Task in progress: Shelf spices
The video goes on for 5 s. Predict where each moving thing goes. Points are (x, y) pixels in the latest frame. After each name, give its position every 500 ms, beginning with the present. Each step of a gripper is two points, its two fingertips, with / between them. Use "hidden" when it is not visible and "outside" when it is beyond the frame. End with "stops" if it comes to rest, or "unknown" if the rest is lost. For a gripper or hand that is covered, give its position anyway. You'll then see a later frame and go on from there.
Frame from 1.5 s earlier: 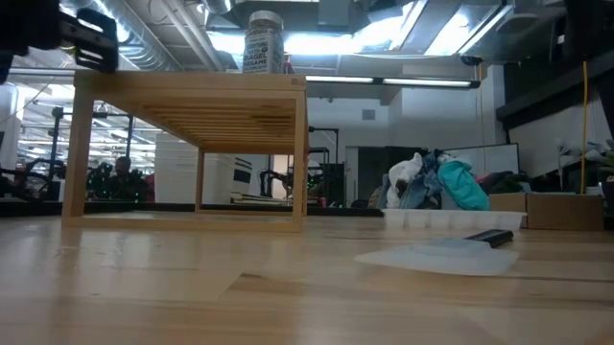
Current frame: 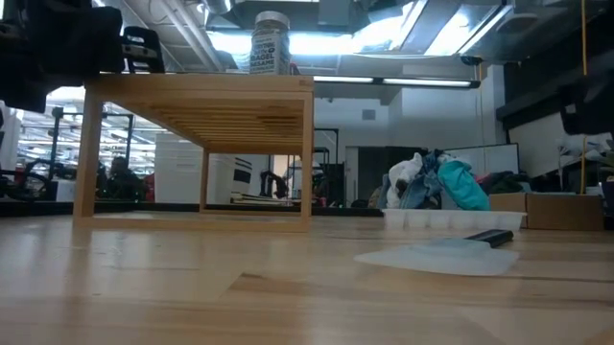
robot's left gripper: (127, 46)/(127, 46) (125, 51)/(125, 51) (126, 53)/(126, 53) (125, 59)/(125, 59) (118, 39)/(118, 39) (79, 53)/(79, 53) (47, 35)/(47, 35) (29, 37)/(29, 37) outside stops
robot's right gripper: outside/(599, 101) outside/(572, 125) outside/(580, 124) outside/(580, 124) outside/(580, 123) outside/(580, 123) outside/(580, 123) outside/(580, 123) outside/(577, 99) outside/(574, 63) outside/(544, 42)

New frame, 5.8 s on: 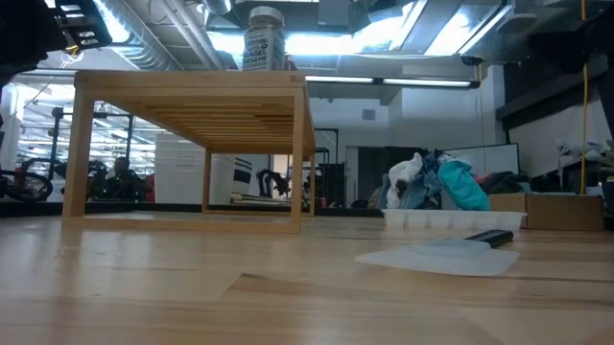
robot's left gripper: outside outside (89, 26)/(89, 26) (135, 52)/(135, 52) (136, 56)/(136, 56) stops
robot's right gripper: (600, 27)/(532, 37) (550, 48)/(508, 53) (541, 52)/(503, 56) (541, 52)/(504, 55) (527, 59)/(497, 61) (482, 88)/(480, 84) (476, 94)/(480, 89) (476, 87)/(479, 94) (516, 57)/(481, 89) (521, 55)/(483, 90) (521, 56)/(483, 90)

